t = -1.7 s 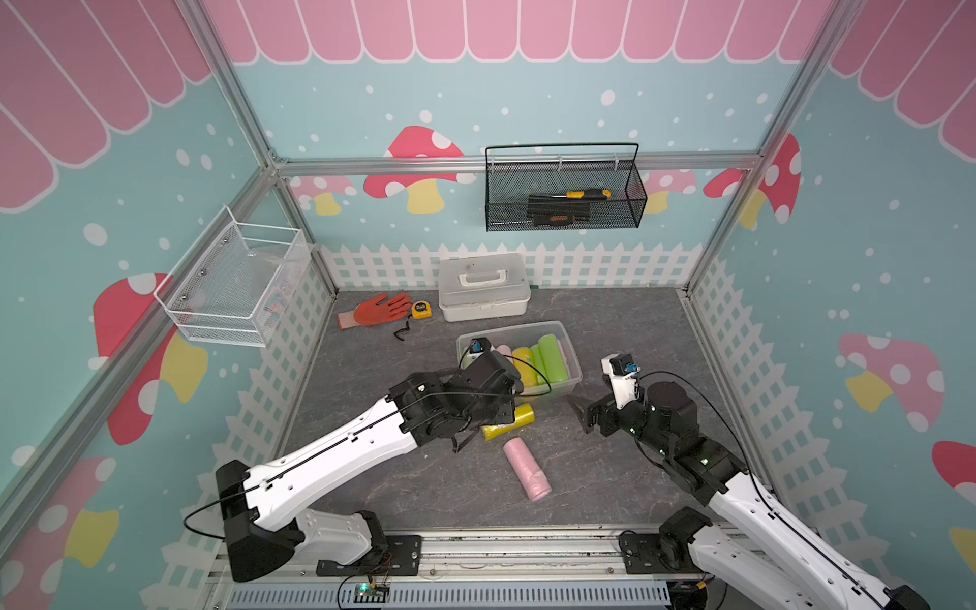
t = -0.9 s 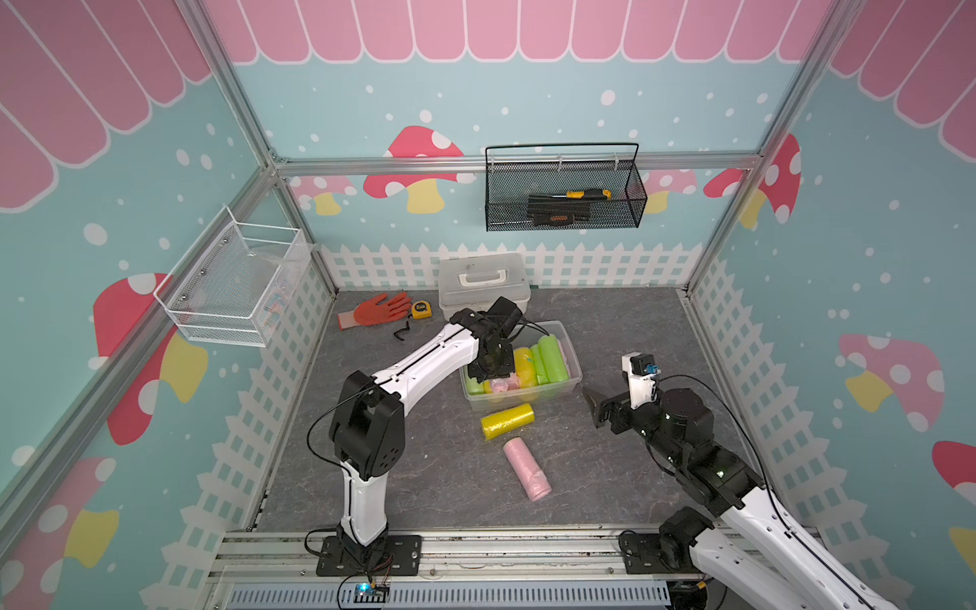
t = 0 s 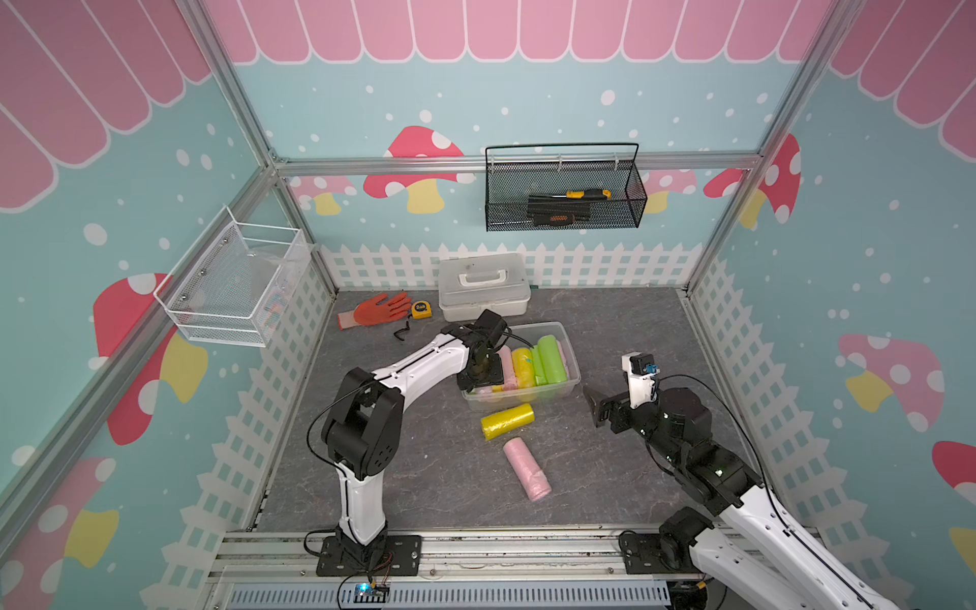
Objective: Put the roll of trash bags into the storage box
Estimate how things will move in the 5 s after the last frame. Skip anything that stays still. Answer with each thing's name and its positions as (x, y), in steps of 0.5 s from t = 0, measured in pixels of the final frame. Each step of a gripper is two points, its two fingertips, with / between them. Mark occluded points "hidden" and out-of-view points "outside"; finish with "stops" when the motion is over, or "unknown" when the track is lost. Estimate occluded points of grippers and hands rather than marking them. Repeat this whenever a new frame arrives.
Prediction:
pink trash bag roll: (528, 468) (528, 468) (528, 468) (528, 468) (528, 468) (529, 468) (530, 467) (532, 465) (559, 446) (586, 426) (593, 412)
robot's left gripper: (473, 383)/(497, 380) (456, 370)/(489, 363) (418, 382)/(456, 372) (414, 399)/(451, 396) (390, 390)/(429, 381) (399, 402)/(438, 398) (408, 404)/(445, 401) (412, 401)/(449, 398) (412, 398)/(448, 395) (413, 397)/(450, 394) (419, 398)/(455, 396)
robot's right gripper: (585, 388)/(622, 375) (584, 388)/(622, 376) (584, 388)/(621, 376) (579, 389)/(616, 378) (573, 393)/(605, 381) (548, 445)/(569, 423) (524, 474)/(546, 444) (521, 475)/(535, 456) (540, 458)/(549, 447) (581, 433)/(593, 425) (590, 424)/(604, 417)

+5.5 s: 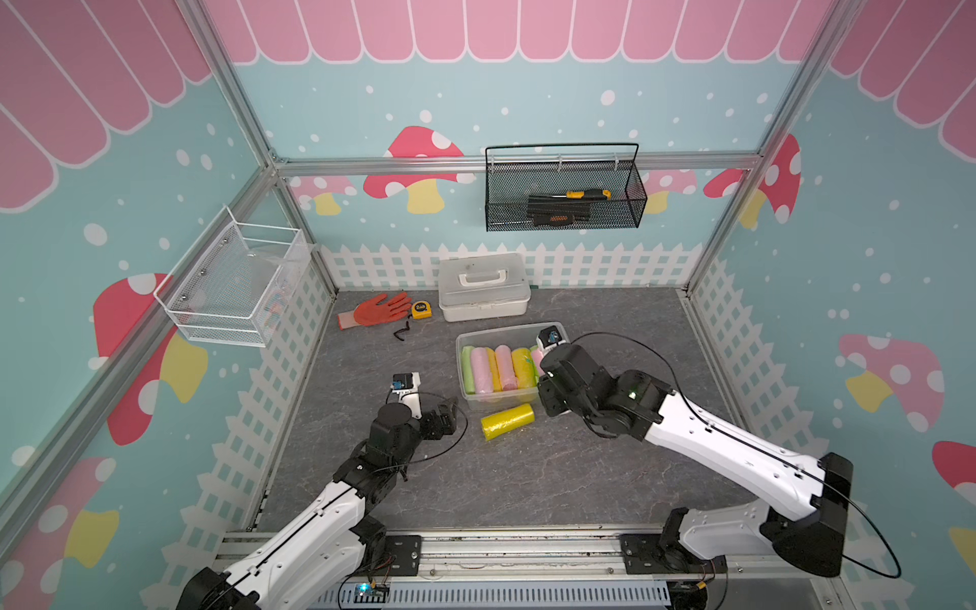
robot's left gripper: (422, 400)/(457, 399) (422, 396)/(457, 397) (422, 399)/(458, 399) (420, 393)/(457, 392) (404, 389)/(443, 384) (364, 403)/(403, 382) (364, 399)/(405, 381) (372, 404)/(410, 387) (419, 398)/(460, 398) (474, 398)/(510, 417) (489, 406)/(519, 426)
robot's right gripper: (543, 380)/(556, 375) (523, 358)/(535, 355) (522, 362)/(533, 359) (519, 368)/(547, 362) (535, 344)/(566, 339) (580, 368)/(615, 361) (607, 394)/(651, 392) (601, 403)/(643, 398) (589, 410)/(630, 402) stops

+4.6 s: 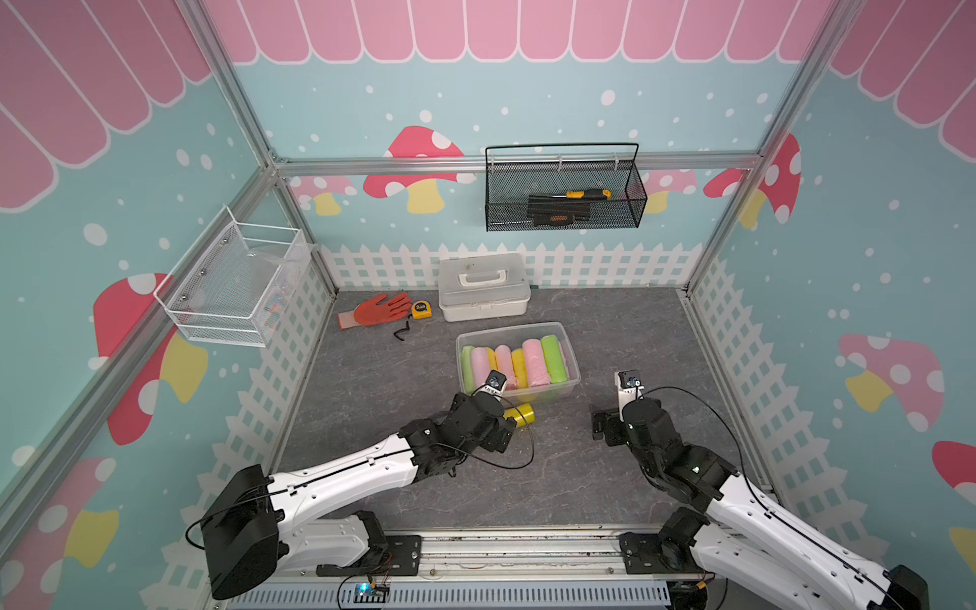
yellow trash bag roll: (508, 421) (508, 421) hidden hidden hidden (520, 412) (465, 384) (462, 347) (506, 369) (508, 371) (499, 368)
robot's left gripper: (477, 401)/(512, 420) (489, 409)/(518, 430) (496, 417)/(523, 438) (501, 420)/(525, 441) (513, 430)/(518, 434) (518, 425)/(525, 432) (462, 397)/(472, 401) (459, 367)/(469, 366) (501, 367)/(510, 365) (503, 366)/(512, 364) (493, 368)/(504, 365)

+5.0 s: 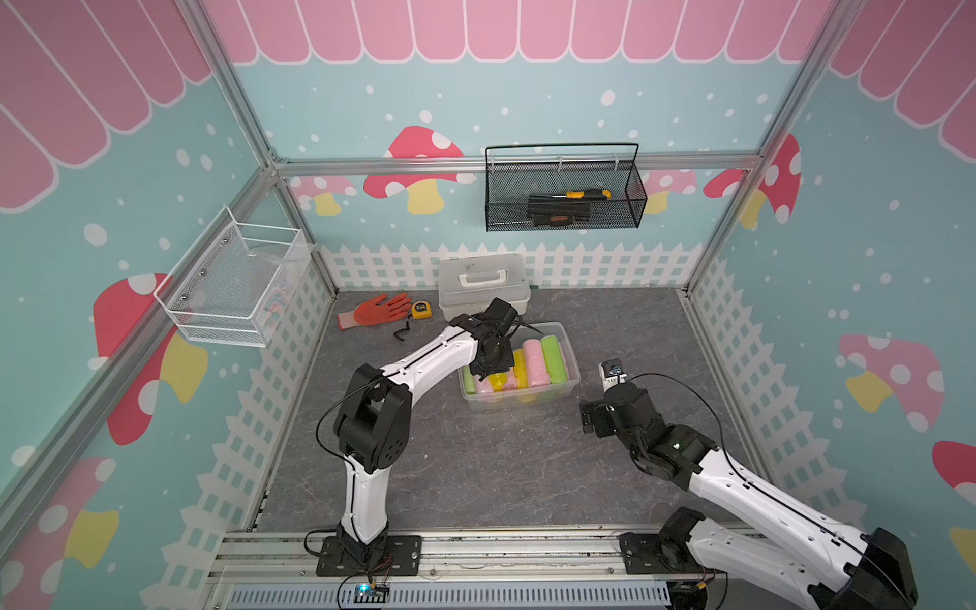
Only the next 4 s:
robot's left gripper: (493, 368)/(504, 365) (488, 361)/(510, 358) (410, 365)/(449, 351) (363, 384)/(404, 366) (332, 407)/(369, 384) (334, 386)/(368, 365) (366, 366)/(404, 358) stops
robot's right gripper: (582, 402)/(623, 392) (582, 402)/(623, 392) (605, 398)/(649, 390) (618, 404)/(663, 395) (621, 400)/(663, 391) (624, 390)/(666, 385) (623, 388)/(665, 381) (629, 372)/(668, 367) (613, 371)/(649, 363)

